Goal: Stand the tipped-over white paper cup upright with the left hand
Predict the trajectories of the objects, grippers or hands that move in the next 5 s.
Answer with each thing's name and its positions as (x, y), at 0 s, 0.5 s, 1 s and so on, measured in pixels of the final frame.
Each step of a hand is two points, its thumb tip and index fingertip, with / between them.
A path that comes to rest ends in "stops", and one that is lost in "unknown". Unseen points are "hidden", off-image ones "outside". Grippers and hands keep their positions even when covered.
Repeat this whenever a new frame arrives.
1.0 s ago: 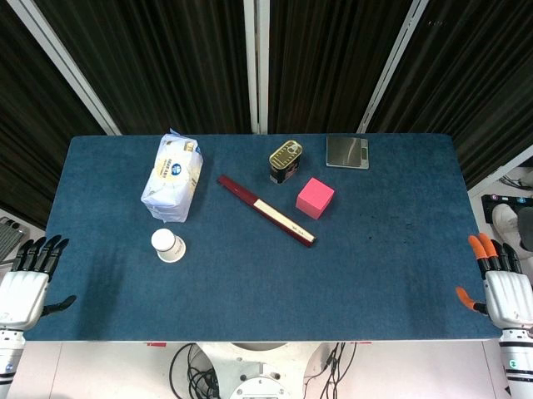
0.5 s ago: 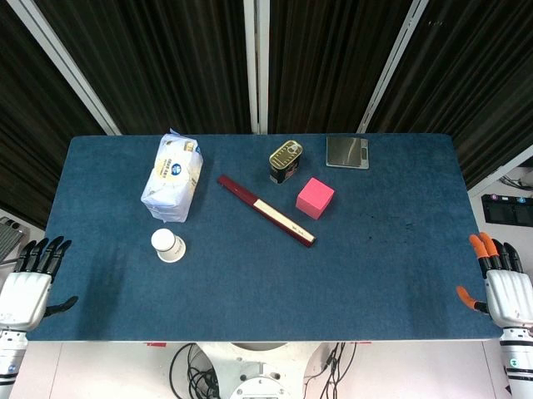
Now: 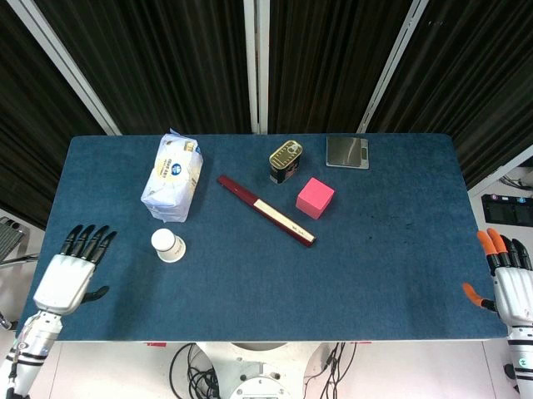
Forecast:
white paper cup: (168, 246) (168, 246) (168, 246) (168, 246) (191, 251) (216, 256) (218, 259) (218, 258) (220, 255) stops
left robot hand: (108, 288)/(115, 232) (154, 274)/(179, 226) (153, 266)/(179, 223) (161, 254)/(179, 226) (181, 260)/(193, 231) (210, 270)/(212, 240) (213, 273)/(214, 244) (213, 278)/(219, 241) (214, 286)/(232, 241) (223, 275)/(248, 243) (224, 268)/(245, 244)

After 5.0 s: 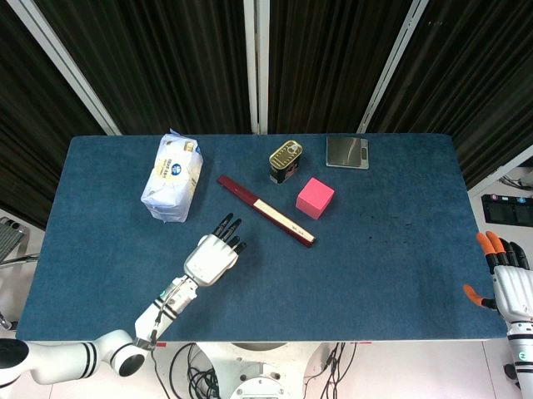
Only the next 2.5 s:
white paper cup: (220, 253) (231, 254) (195, 249) stops
left robot hand: (224, 268)/(245, 244) (236, 271)/(242, 240) (201, 260)/(199, 231) (199, 264)/(197, 233) (188, 269)/(185, 221) (145, 271)/(142, 219)
right robot hand: (465, 285)/(479, 234) (463, 286)/(477, 234) (456, 288)/(468, 235) (460, 288)/(471, 236) (461, 288)/(473, 236) (464, 287)/(477, 234)

